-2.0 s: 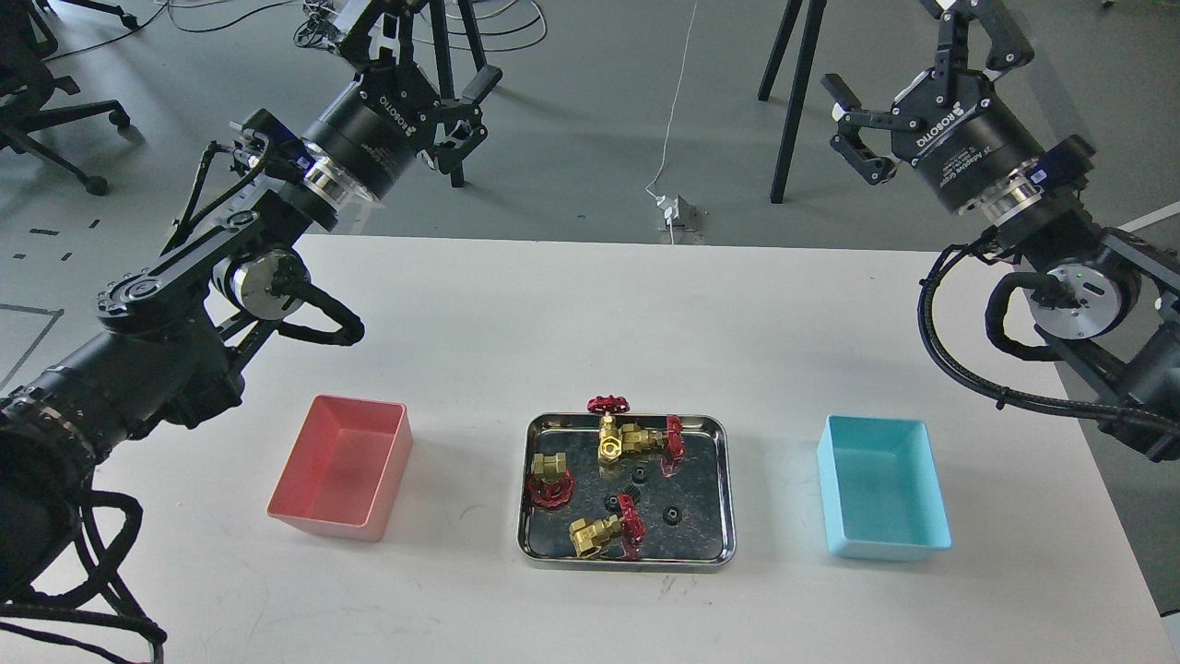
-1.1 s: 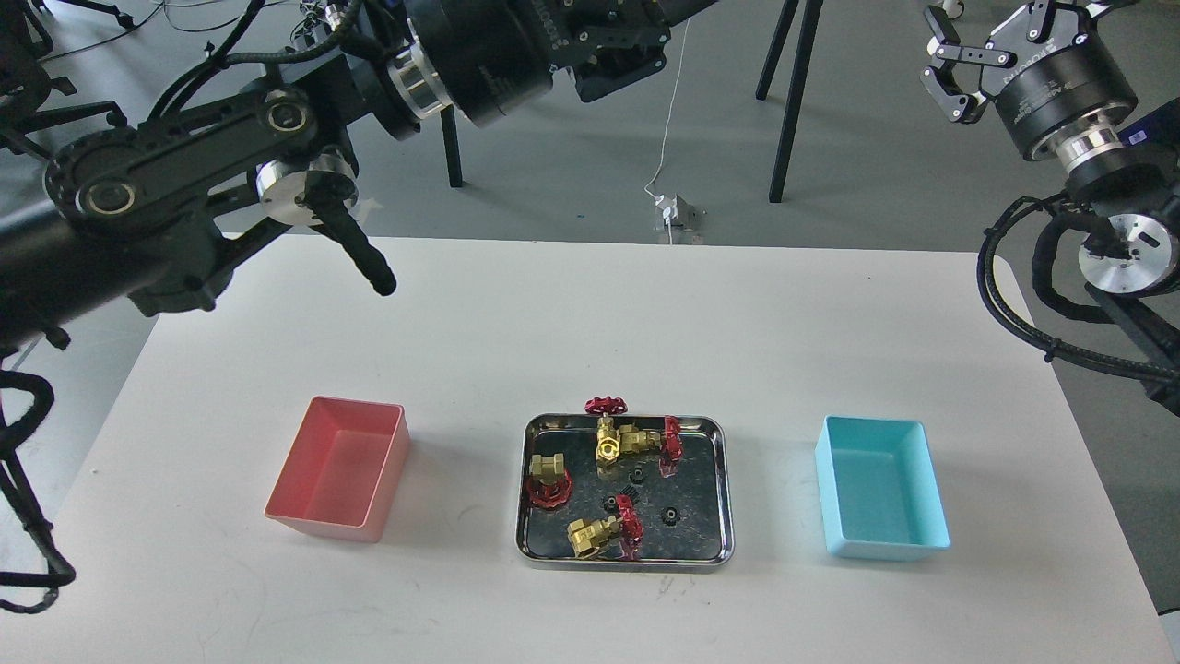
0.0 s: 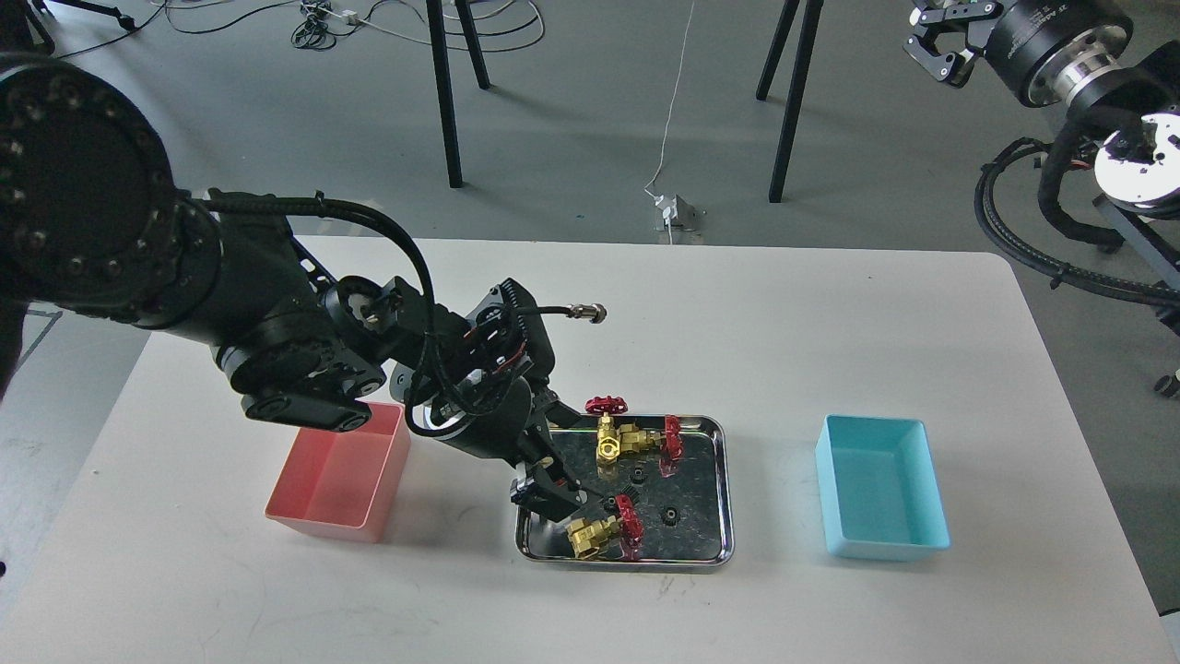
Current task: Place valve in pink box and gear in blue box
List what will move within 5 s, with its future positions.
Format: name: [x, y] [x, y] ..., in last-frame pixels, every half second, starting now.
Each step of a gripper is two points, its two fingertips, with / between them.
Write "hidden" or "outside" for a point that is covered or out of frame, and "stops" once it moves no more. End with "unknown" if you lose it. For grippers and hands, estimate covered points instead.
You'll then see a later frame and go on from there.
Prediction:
brass valve with red handwheel: hidden [549, 480] [549, 480] [552, 477] [547, 459] [484, 366] [406, 406] [362, 439] [366, 448] [379, 462] [375, 458]
robot's left gripper: [580, 496]/[557, 425] [562, 491]/[541, 436] [551, 485]/[538, 449] [548, 473]/[543, 459] [553, 451]/[550, 443] [514, 333]/[509, 324] [375, 417]/[369, 409] [348, 446]/[343, 439] [343, 452]/[325, 428] [387, 308]/[344, 286] outside
robot's right gripper: outside outside/[904, 16] outside/[902, 37] outside/[907, 36] outside/[904, 34] outside outside outside outside outside/[772, 62] [671, 410]/[723, 361]

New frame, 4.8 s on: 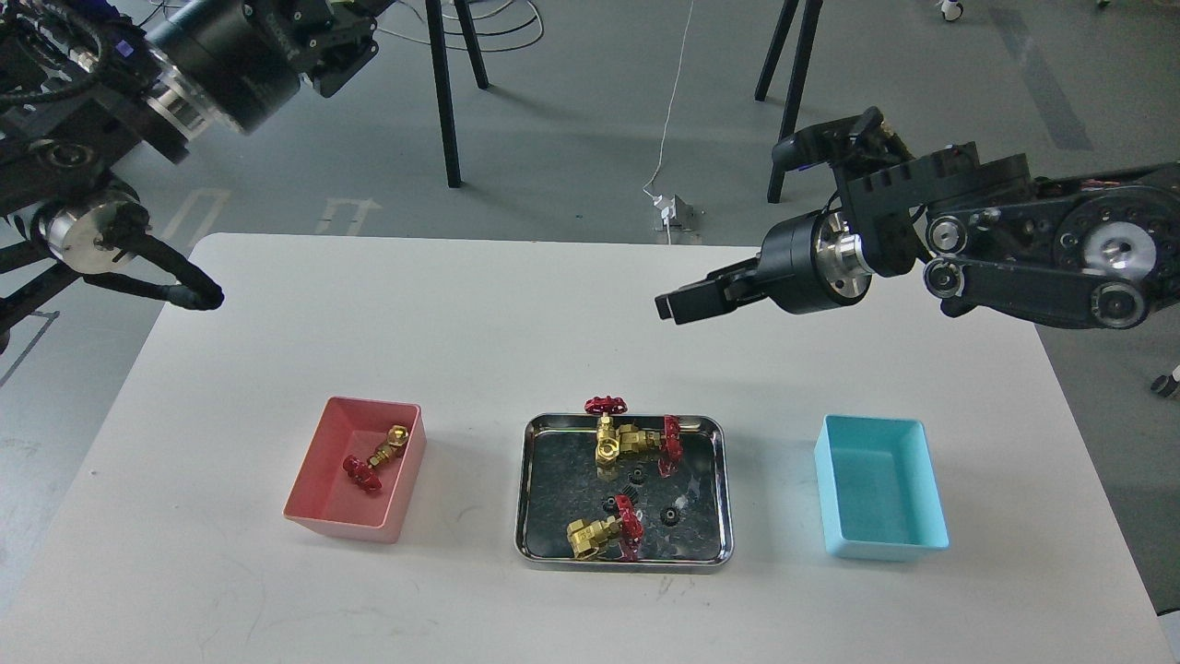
small black gear: [671, 515] [671, 515] [671, 515] hidden hidden hidden hidden hidden hidden hidden [760, 376]
robot's left gripper: outside/[393, 28] outside outside/[463, 35] outside/[471, 49] outside/[474, 63] outside/[477, 65] outside/[475, 69] outside/[475, 73] outside/[476, 73] outside/[483, 75] outside/[494, 76]
robot's right gripper: [662, 280]/[726, 264] [705, 542]/[729, 488] [668, 508]/[686, 471] [674, 533]/[692, 496] [667, 517]/[686, 482] [660, 528]/[680, 495] [659, 529]/[676, 500] [661, 526]/[674, 503] [664, 522]/[671, 510] [651, 524]/[658, 513] [680, 416]/[689, 406]

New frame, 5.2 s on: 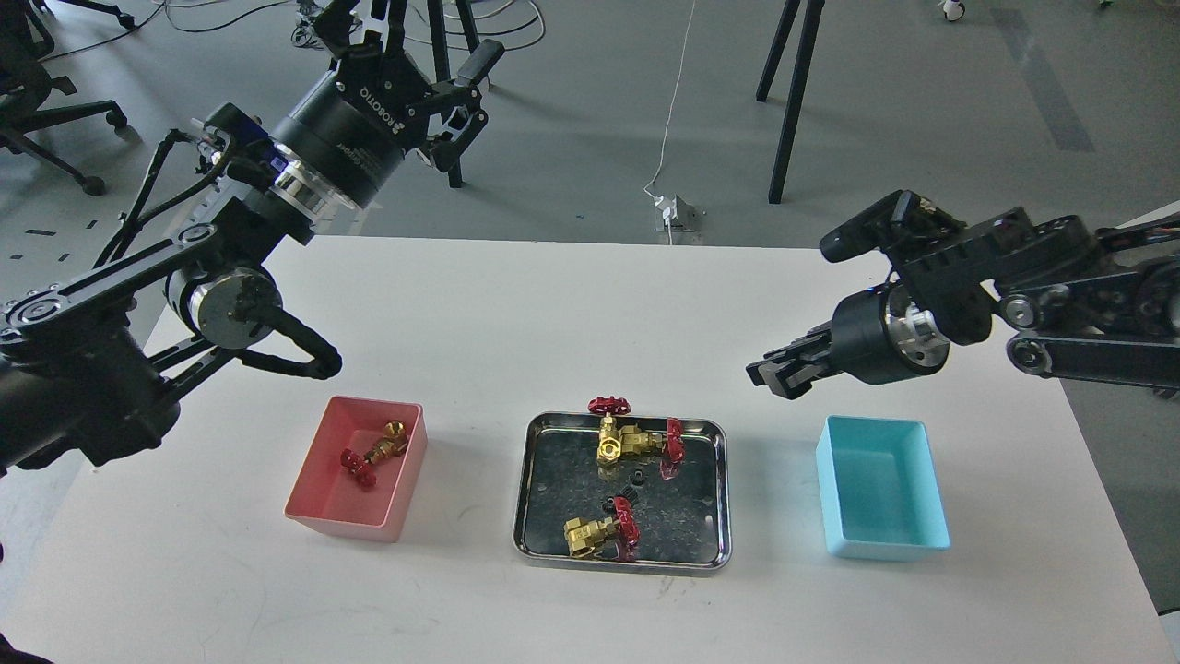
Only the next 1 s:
small black gear: [760, 376] [918, 442] [887, 470]
robot's left gripper: outside/[504, 78] [491, 4]/[539, 87] [476, 22]/[523, 102]
robot's right gripper: [775, 370]/[786, 364] [911, 442]/[929, 433] [872, 433]/[932, 411]

